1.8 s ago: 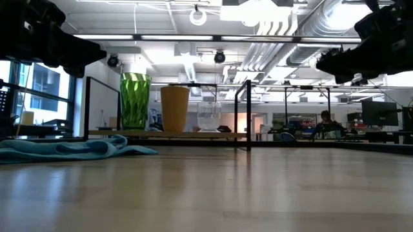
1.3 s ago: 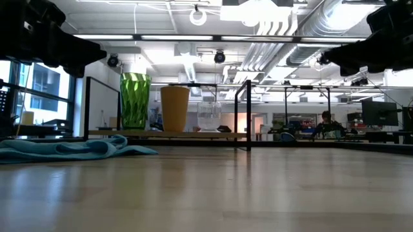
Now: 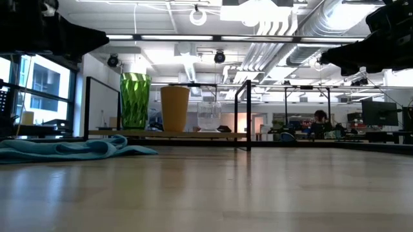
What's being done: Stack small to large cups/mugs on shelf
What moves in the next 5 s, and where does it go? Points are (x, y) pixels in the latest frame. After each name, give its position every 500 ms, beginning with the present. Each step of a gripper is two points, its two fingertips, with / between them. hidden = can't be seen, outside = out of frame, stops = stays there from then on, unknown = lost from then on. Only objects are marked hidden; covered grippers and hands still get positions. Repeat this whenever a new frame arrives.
robot's left gripper: (108, 39)/(105, 36) (106, 32)/(105, 30) (101, 13)/(98, 10) (108, 28)/(105, 25) (108, 39)/(102, 34) (105, 37)/(99, 32) (105, 51)/(99, 47) (107, 58)/(100, 55) stops

